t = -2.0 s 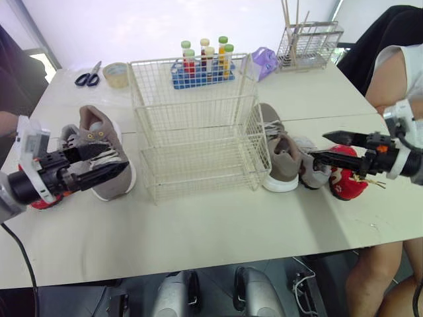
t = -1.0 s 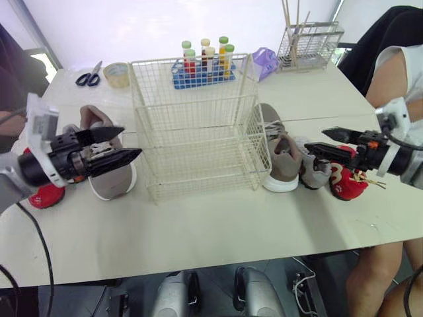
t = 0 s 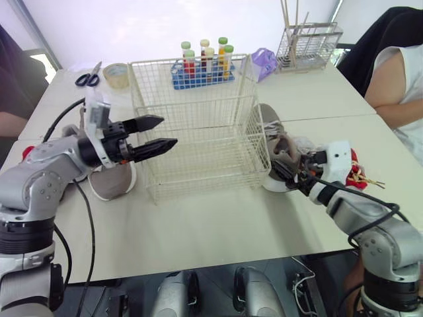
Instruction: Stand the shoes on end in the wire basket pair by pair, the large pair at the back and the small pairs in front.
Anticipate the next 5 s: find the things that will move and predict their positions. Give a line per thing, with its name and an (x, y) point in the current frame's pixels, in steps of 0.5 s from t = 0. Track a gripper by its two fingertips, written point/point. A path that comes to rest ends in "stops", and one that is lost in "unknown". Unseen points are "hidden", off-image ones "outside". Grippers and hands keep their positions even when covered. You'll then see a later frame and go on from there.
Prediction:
large grey-brown sneaker: (276, 149) (273, 149) (277, 131) (298, 83) (267, 34) (215, 26) (198, 22) (182, 36) (177, 48) (165, 30) (156, 5)
left gripper: (178, 140)/(164, 119) (178, 140)/(163, 119) (179, 136)/(164, 115) (185, 123)/(170, 103) (156, 69)/(145, 55) (119, 22)/(112, 17) (109, 39)/(100, 33) (123, 45)/(112, 45) (130, 52)/(117, 54) (120, 44)/(112, 53) (127, 22)/(119, 37)
right gripper: (272, 162)/(299, 152) (272, 161)/(293, 151) (288, 140)/(299, 133) (314, 101)/(324, 91) (301, 39)/(312, 30) (262, 22)/(271, 2) (249, 15)/(257, 0) (233, 33)/(236, 13) (226, 55)/(229, 20) (270, 36)/(307, 9) (250, 20)/(261, 24)

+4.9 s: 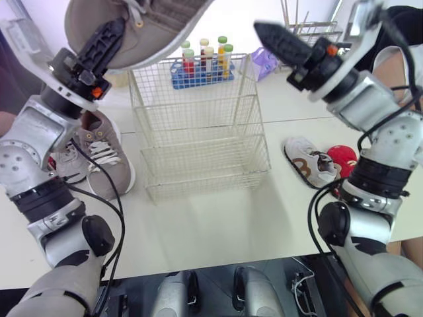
large grey-brown sneaker: (152, 3) (173, 10) (180, 17) (182, 21) (184, 25) (210, 0) (236, 36) (233, 47) (230, 58) (230, 66) (231, 71)
left gripper: (124, 18)/(116, 34) (141, 35)/(132, 48) (147, 45)/(137, 57) (150, 50)/(140, 61) (153, 55)/(143, 65) (151, 78)/(135, 81) (133, 79)/(119, 79) (136, 79)/(120, 79) (139, 80)/(122, 79) (142, 79)/(124, 78) (150, 79)/(132, 78)
right gripper: (254, 24)/(264, 30) (233, 0)/(246, 0) (235, 0)/(243, 0) (228, 0)/(235, 0) (221, 0)/(226, 0) (261, 0)/(266, 0) (241, 23)/(248, 17) (235, 44)/(244, 34) (230, 64)/(241, 52) (228, 87)/(241, 62) (250, 86)/(259, 42)

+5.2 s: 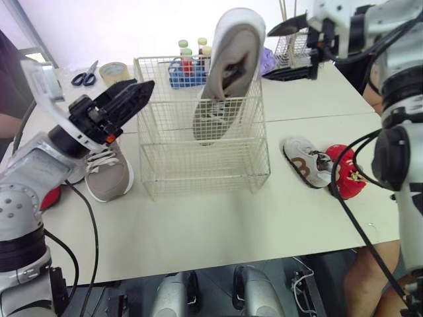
large grey-brown sneaker: (229, 75) (227, 79) (227, 79) (227, 79) (227, 79) (229, 78) (231, 77) (231, 77) (231, 77) (230, 82) (230, 86)
large grey-brown sneaker: (106, 154) (106, 154) (106, 154) (106, 154) (106, 154) (98, 130) (91, 106) (128, 52) (159, 14) (160, 34) (163, 51)
left gripper: (154, 81)/(137, 80) (84, 46)/(56, 52) (68, 81)/(45, 86) (79, 102)/(61, 106) (91, 124)/(78, 125) (81, 96)/(69, 97) (71, 68)/(61, 69) (100, 30)/(90, 31) (123, 1)/(114, 1) (127, 9)/(114, 4) (132, 18)/(116, 10)
right gripper: (262, 76)/(267, 34) (297, 17)/(311, 0) (237, 77)/(241, 37) (233, 77)/(238, 38) (229, 78)/(235, 40) (229, 76)/(237, 38) (229, 75)/(239, 36) (230, 82)/(241, 43) (231, 88)/(243, 49) (234, 91)/(248, 53) (236, 91)/(252, 56)

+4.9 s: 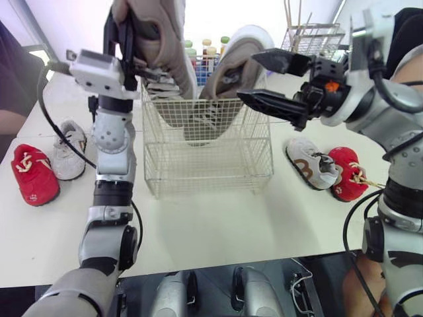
large grey-brown sneaker: (229, 85) (233, 91) (237, 96) (245, 97) (251, 97) (252, 93) (249, 79) (255, 69) (253, 77) (253, 75) (250, 70)
large grey-brown sneaker: (161, 50) (170, 58) (178, 66) (186, 67) (193, 65) (199, 63) (199, 61) (202, 79) (201, 81) (204, 75) (193, 69)
small white shoe: (313, 163) (316, 168) (319, 172) (323, 175) (327, 176) (327, 175) (331, 172) (328, 171) (327, 172) (324, 170) (319, 165)
white wire basket: (206, 126) (212, 130) (218, 133) (224, 134) (229, 134) (231, 132) (235, 129) (233, 129) (231, 130) (226, 127) (219, 124)
left gripper: (130, 15)/(114, 7) (141, 33)/(127, 24) (152, 51)/(141, 41) (161, 53)/(149, 44) (168, 53)/(157, 43) (176, 52)/(168, 38) (178, 45)/(169, 31) (187, 68)/(178, 56) (188, 75)/(176, 65) (193, 109)/(165, 84) (172, 96)/(149, 78)
right gripper: (237, 93)/(251, 56) (233, 85)/(258, 54) (229, 76)/(264, 53) (237, 82)/(272, 63) (247, 90)/(275, 75) (247, 89)/(263, 79) (245, 78)/(260, 67) (250, 71)/(264, 58) (249, 81)/(266, 68) (246, 74)/(272, 58) (275, 46)/(310, 21)

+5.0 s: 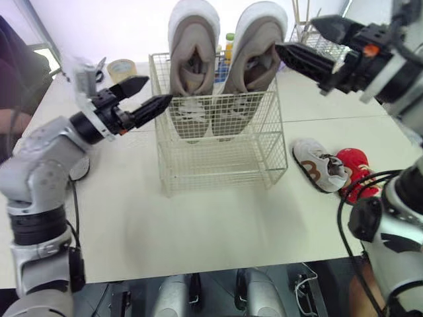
small white shoe: (319, 165) (319, 165) (319, 165) (319, 165) (314, 163) (311, 158) (309, 151) (349, 73) (268, 15) (227, 52) (207, 61)
left gripper: (172, 96)/(149, 78) (187, 116)/(174, 92) (199, 132)/(190, 106) (203, 141)/(192, 114) (204, 145)/(192, 119) (205, 138)/(191, 113) (205, 129)/(190, 105) (190, 97)/(180, 85) (173, 56)/(159, 55) (180, 67)/(166, 65) (178, 67)/(167, 69)
right gripper: (275, 46)/(310, 21) (319, 119)/(349, 102) (327, 178)/(354, 164) (318, 186)/(349, 176) (308, 183)/(337, 175) (308, 173)/(332, 165) (310, 162)/(328, 153) (362, 91)/(377, 73) (297, 26)/(311, 7) (261, 58)/(271, 30) (255, 64)/(260, 37)

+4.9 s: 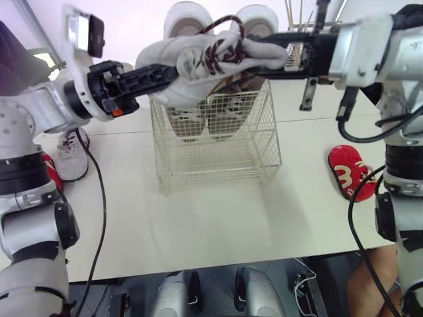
small white shoe: (209, 66) (199, 43) (205, 36) (214, 40) (218, 45) (250, 47) (264, 68) (254, 104) (247, 118) (251, 120) (254, 122)
left gripper: (178, 71)/(168, 71) (174, 53)/(165, 60) (182, 49)/(173, 58) (192, 55)/(182, 63) (196, 61)/(185, 69) (154, 64)/(140, 69) (132, 70)/(118, 71) (142, 77)/(127, 78) (151, 83)/(135, 85) (103, 78)/(88, 77) (65, 75)/(50, 71)
right gripper: (245, 70)/(249, 38) (296, 42)/(305, 33) (278, 17)/(284, 22) (242, 1)/(247, 13) (225, 3)/(233, 10) (246, 22)/(252, 19) (263, 59)/(266, 47) (262, 108)/(261, 86) (242, 131)/(241, 93) (237, 130)/(235, 92) (233, 130)/(230, 91)

